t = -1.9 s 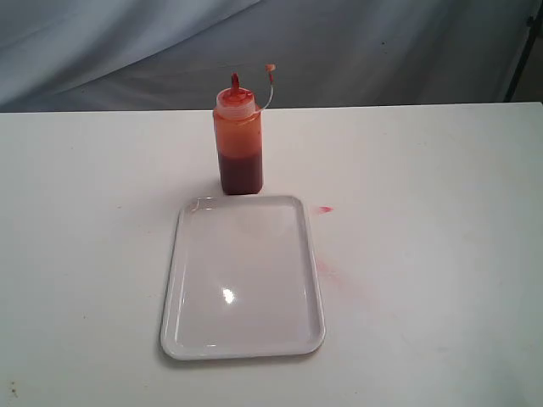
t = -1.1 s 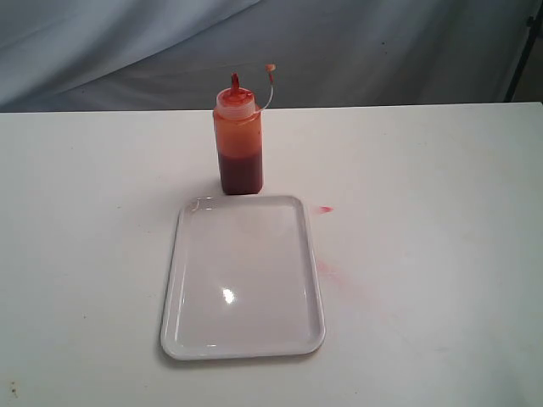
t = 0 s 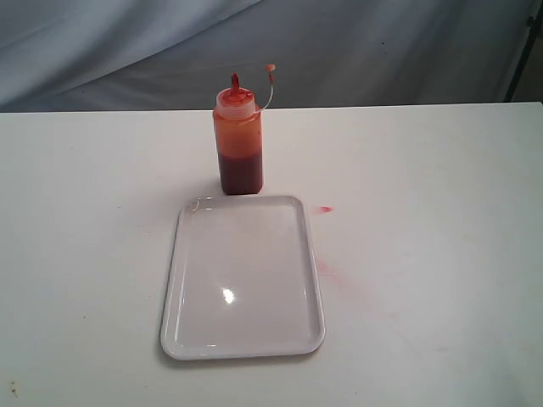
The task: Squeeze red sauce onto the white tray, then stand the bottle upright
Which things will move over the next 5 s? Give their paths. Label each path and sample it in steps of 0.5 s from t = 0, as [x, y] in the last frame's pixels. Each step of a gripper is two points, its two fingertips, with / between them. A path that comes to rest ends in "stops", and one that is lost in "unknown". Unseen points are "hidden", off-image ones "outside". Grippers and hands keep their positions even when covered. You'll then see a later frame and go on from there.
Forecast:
robot's left gripper: outside outside outside outside outside [31, 20]/[31, 20] [104, 104]/[104, 104] [145, 142]/[145, 142] [151, 146]/[189, 179] [167, 147]/[206, 185] [180, 152]/[217, 186]

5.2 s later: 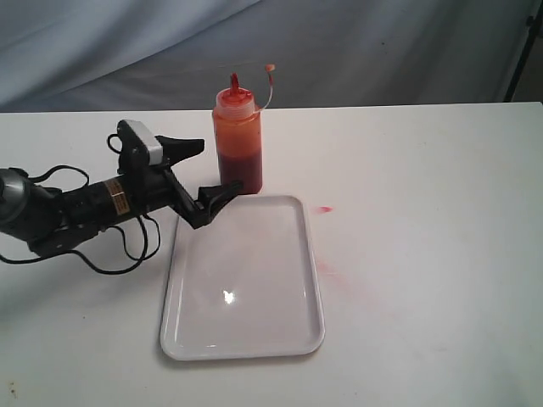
red sauce squeeze bottle: [238, 142] [238, 142] [238, 142] [238, 142] [238, 142] [238, 142] [238, 142] [238, 142] [233, 139] [231, 140] [224, 138]
robot's left gripper: [204, 146]/[240, 185] [201, 142]/[241, 172] [213, 151]/[252, 179] [211, 148]/[251, 175] [220, 151]/[256, 181] [223, 150]/[258, 182] [232, 150]/[268, 181] [227, 148]/[265, 176] [233, 153]/[259, 171] [234, 152]/[259, 172] [229, 148]/[251, 174]

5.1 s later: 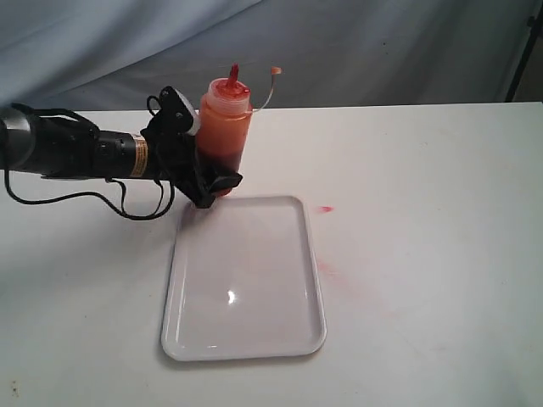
red sauce squeeze bottle: [222, 138] [198, 172] [180, 232] [171, 231] [166, 236] [165, 238] [166, 239] [163, 179] [177, 180] [196, 194] [197, 205]
robot's left gripper: [221, 149]/[241, 178] [194, 194]/[212, 231] [180, 250]/[196, 295] [171, 239]/[187, 289] [164, 245]/[179, 298] [172, 250]/[185, 304] [172, 252]/[184, 306] [166, 187]/[186, 234] [157, 171]/[163, 226] [184, 159]/[180, 214] [177, 161]/[166, 214]
robot's right gripper: outside outside outside outside outside outside outside outside [498, 94]/[498, 94] [413, 107]/[413, 107] [398, 133]/[398, 133]

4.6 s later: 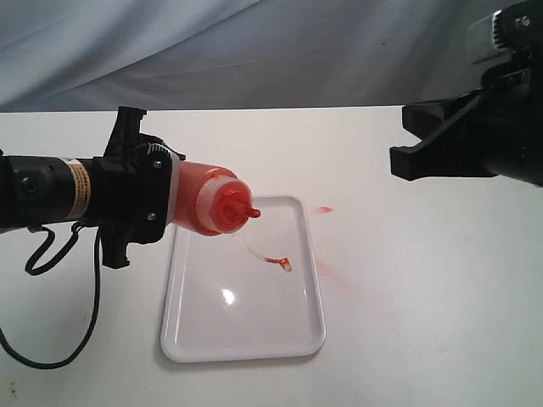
red sauce squeeze bottle: [199, 197] [197, 207] [198, 206] [200, 204] [200, 197] [199, 200] [199, 200] [210, 198] [213, 195] [214, 190] [203, 184]
robot's left gripper: [179, 159]/[174, 214] [178, 161]/[165, 214] [192, 153]/[173, 202] [190, 150]/[175, 202] [184, 148]/[169, 199] [185, 148]/[168, 199] [185, 148]/[168, 199] [190, 146]/[174, 198] [189, 146]/[174, 198] [188, 146]/[174, 198] [172, 140]/[158, 192]
robot's right gripper: [411, 115]/[411, 115] [398, 133]/[398, 133] [384, 146]/[384, 146] [338, 174]/[338, 174] [285, 222]/[326, 152] [210, 184]/[257, 120] [183, 209]/[226, 154] [196, 213]/[227, 168] [215, 231]/[246, 173] [191, 215]/[224, 160] [190, 211]/[218, 164]

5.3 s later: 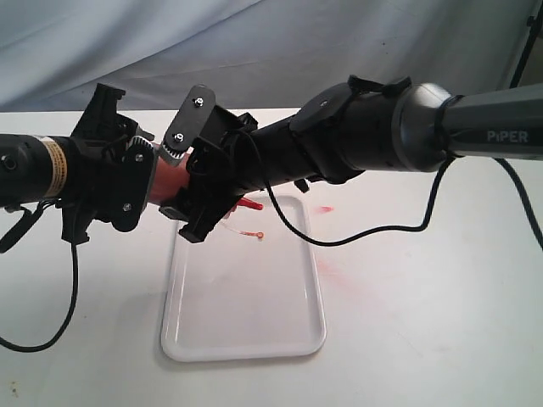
robot's left gripper: [152, 138]/[139, 191] [142, 135]/[130, 189] [142, 135]/[130, 189] [142, 135]/[130, 189] [142, 135]/[129, 189] stops
robot's right gripper: [167, 211]/[192, 166] [156, 212]/[183, 167] [156, 213]/[183, 168] [156, 212]/[183, 168] [155, 214]/[184, 167] [151, 213]/[187, 161] [151, 212]/[187, 161] [147, 218]/[190, 156] [146, 211]/[189, 156] [150, 208]/[185, 161] [147, 212]/[181, 166]

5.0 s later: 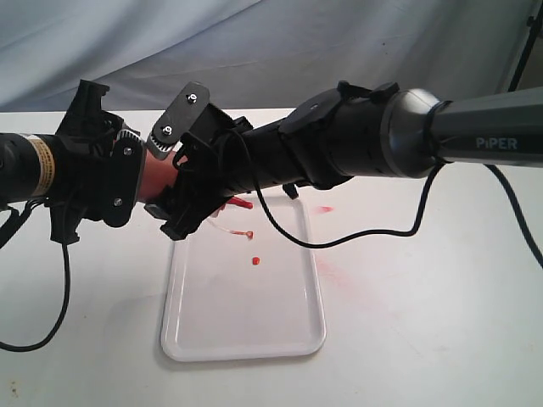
red sauce squeeze bottle: [180, 180] [180, 181] [180, 183] [179, 190] [178, 193] [178, 194] [178, 194] [177, 194] [177, 193] [178, 188] [178, 188]
robot's right gripper: [147, 212]/[181, 166] [147, 213]/[180, 167] [150, 217]/[180, 172] [150, 230]/[179, 186] [150, 230]/[179, 187] [150, 230]/[179, 187] [149, 230]/[178, 187] [149, 230]/[178, 188] [148, 229]/[177, 187] [143, 233]/[181, 179] [143, 233]/[181, 180]

